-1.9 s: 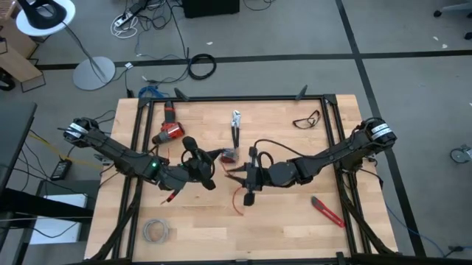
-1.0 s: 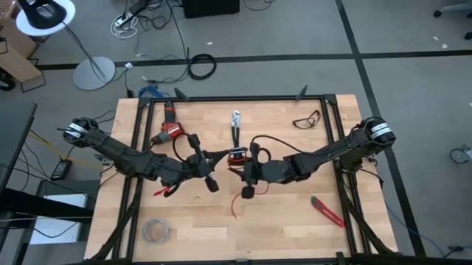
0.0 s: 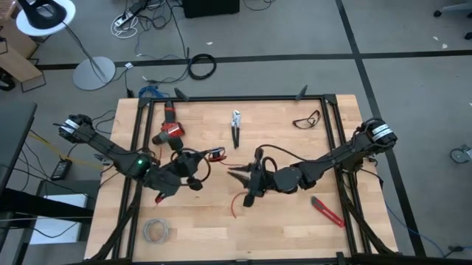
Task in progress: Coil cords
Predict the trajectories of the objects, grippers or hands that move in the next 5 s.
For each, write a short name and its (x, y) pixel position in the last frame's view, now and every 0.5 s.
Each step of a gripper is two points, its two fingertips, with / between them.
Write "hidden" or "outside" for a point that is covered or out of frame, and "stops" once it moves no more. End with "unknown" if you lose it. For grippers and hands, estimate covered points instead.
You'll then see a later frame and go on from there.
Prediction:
black spool of red wire: (217, 155) (226, 161) (218, 176) (217, 179) (220, 163) (217, 137) (216, 128) (219, 135) (224, 134) (229, 131) (236, 131)
robot's left gripper: (207, 152)/(207, 152) (214, 155)/(214, 155) (208, 173)/(208, 173) (207, 178)/(207, 178) (217, 164)/(217, 164) (208, 138)/(208, 138) (206, 130)/(206, 130) (210, 138)/(210, 138) (212, 139)/(212, 139) (214, 149)/(214, 149) (213, 151)/(213, 151)
robot's right gripper: (228, 172)/(229, 169) (230, 186)/(230, 183) (235, 185)/(235, 182) (229, 186)/(229, 180) (228, 180)/(228, 171) (238, 168)/(239, 159) (237, 166)/(239, 158) (239, 172)/(240, 164) (220, 168)/(220, 168) (232, 136)/(232, 136) (235, 128)/(235, 128)

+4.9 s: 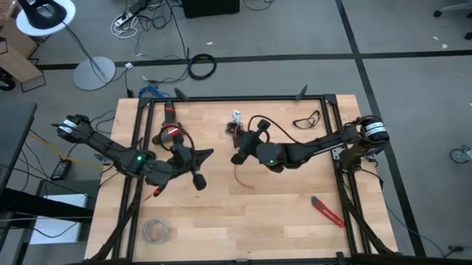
black spool of red wire: (234, 129) (242, 137) (251, 146) (258, 153) (255, 152) (253, 150) (259, 151) stops
robot's left gripper: (213, 151)/(213, 151) (211, 150)/(211, 150) (215, 153)/(215, 153) (226, 160)/(227, 162) (223, 152)/(228, 166) (235, 155)/(238, 164) (238, 148)/(241, 154) (241, 147)/(243, 154) (254, 151)/(255, 157) (252, 146)/(254, 152) (252, 149)/(252, 149)
robot's right gripper: (235, 128)/(235, 128) (239, 125)/(239, 125) (250, 122)/(250, 122) (256, 118)/(256, 118) (254, 119)/(254, 119) (255, 117)/(255, 117) (255, 119)/(255, 119) stops

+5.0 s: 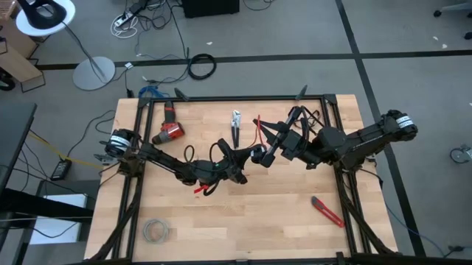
black spool of red wire: (259, 153) (254, 150) (237, 147) (226, 139) (231, 138) (213, 146) (216, 151) (219, 148) (222, 147) stops
robot's left gripper: (252, 149)/(252, 149) (245, 147)/(245, 147) (226, 148)/(226, 148) (219, 139)/(219, 139) (224, 139)/(224, 139) (211, 145)/(211, 145) (215, 148)/(215, 148) (219, 147)/(219, 147) (221, 146)/(221, 146) (221, 145)/(221, 145) (222, 144)/(223, 148)
robot's right gripper: (254, 121)/(254, 121) (255, 119)/(255, 119) (254, 120)/(257, 115) (245, 141)/(248, 133) (237, 145)/(240, 138) (235, 151)/(237, 143) (233, 155)/(233, 147) (231, 153)/(232, 145) (231, 155)/(231, 149) (230, 151)/(230, 151) (231, 151)/(231, 151)

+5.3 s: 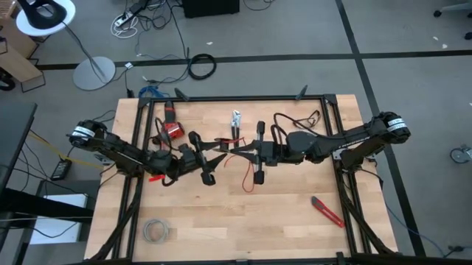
black spool of red wire: (224, 145) (230, 152) (236, 160) (236, 162) (236, 163) (236, 163) (237, 162) (237, 161) (237, 159) (236, 157) (234, 154)
robot's left gripper: (222, 143)/(226, 154) (206, 141)/(212, 150) (220, 146)/(223, 156) (228, 153)/(229, 161) (229, 156)/(230, 159) (231, 157)/(231, 158) (232, 156)/(232, 156) (232, 161)/(232, 161) (232, 158)/(232, 158) (230, 154)/(230, 154) (233, 148)/(233, 148)
robot's right gripper: (231, 151)/(231, 151) (240, 160)/(240, 160) (242, 164)/(242, 164) (242, 166)/(242, 166) (241, 167)/(241, 167) (241, 168)/(241, 168) (239, 170)/(238, 165) (239, 162)/(239, 156) (240, 154)/(240, 154) (243, 151)/(243, 151) (243, 148)/(243, 148)

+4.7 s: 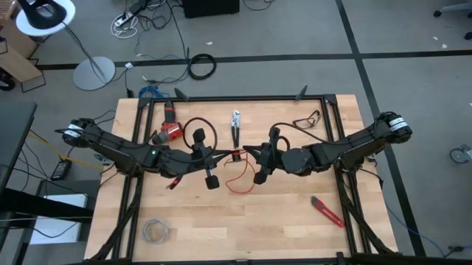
black spool of red wire: (236, 156) (232, 152) (222, 151) (215, 154) (214, 155) (214, 155) (215, 154) (215, 154) (217, 156) stops
robot's left gripper: (231, 150)/(231, 150) (231, 147)/(231, 147) (212, 146)/(212, 146) (206, 152)/(206, 152) (206, 152)/(206, 152) (206, 152)/(206, 152) (207, 148)/(207, 148) (209, 146)/(209, 146) (212, 146)/(213, 149) (212, 145)/(216, 159) (208, 148)/(211, 162)
robot's right gripper: (243, 149)/(243, 149) (242, 148)/(242, 148) (240, 145)/(240, 145) (233, 163)/(233, 159) (225, 162)/(225, 152) (225, 163)/(225, 159) (224, 161)/(224, 158) (224, 159)/(224, 159) (225, 161)/(225, 161) (225, 164)/(225, 164) (226, 160)/(226, 160)

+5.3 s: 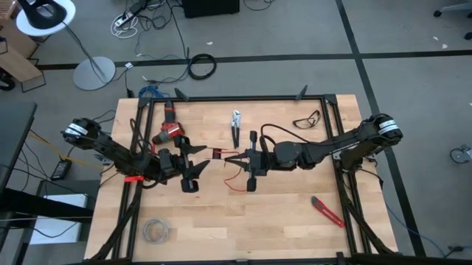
black spool of red wire: (217, 154) (220, 166) (227, 175) (231, 177) (232, 175) (231, 174) (224, 174) (222, 173) stops
robot's left gripper: (206, 148)/(209, 161) (201, 142)/(205, 155) (207, 152)/(211, 164) (216, 165)/(217, 174) (216, 165)/(217, 174) (217, 162)/(218, 171) (214, 165)/(215, 174) (215, 167)/(216, 173) (215, 169)/(215, 170) stops
robot's right gripper: (226, 160)/(226, 160) (229, 170)/(229, 170) (239, 179)/(239, 179) (239, 178)/(239, 178) (241, 174)/(241, 174) (238, 176)/(238, 176) (233, 174)/(233, 174) (230, 174)/(230, 174) (230, 173)/(230, 173) (230, 171)/(230, 171) (231, 170)/(229, 165)

